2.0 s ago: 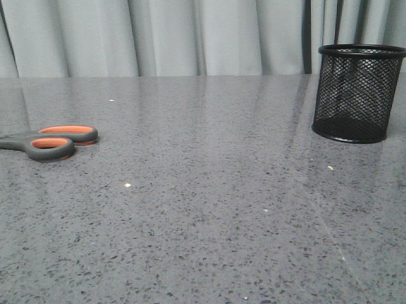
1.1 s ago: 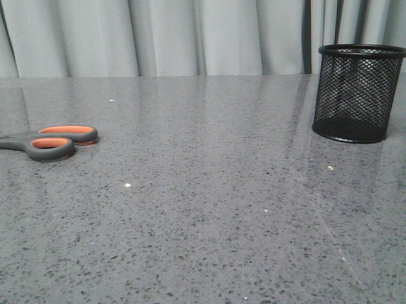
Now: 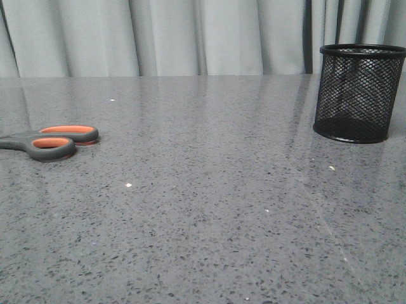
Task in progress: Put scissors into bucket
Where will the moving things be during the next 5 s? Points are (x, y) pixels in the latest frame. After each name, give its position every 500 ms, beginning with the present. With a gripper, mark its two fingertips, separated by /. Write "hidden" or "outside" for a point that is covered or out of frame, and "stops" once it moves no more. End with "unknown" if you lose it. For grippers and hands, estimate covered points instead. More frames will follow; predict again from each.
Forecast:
robot's left gripper: outside outside outside outside outside (17, 65)/outside (5, 85)/outside (13, 125)/outside (23, 118)/(5, 134) outside (4, 134)/outside

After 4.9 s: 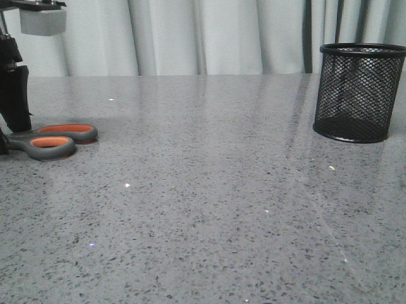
grey and orange scissors: (44, 141) (44, 141) (45, 93) (46, 44) hidden hidden hidden hidden hidden hidden (372, 40)
robot's left gripper: (4, 131)/outside (6, 133)/outside outside (11, 64)/(4, 71) outside outside outside outside outside stops

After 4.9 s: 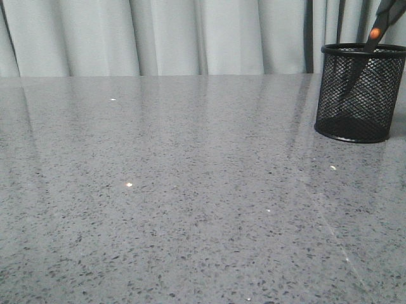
grey and orange scissors: (374, 38) (367, 49) (362, 49) (358, 49) (365, 57) (372, 65) stops
robot's right gripper: outside outside (386, 1)/(395, 1) (375, 1)/outside outside outside stops

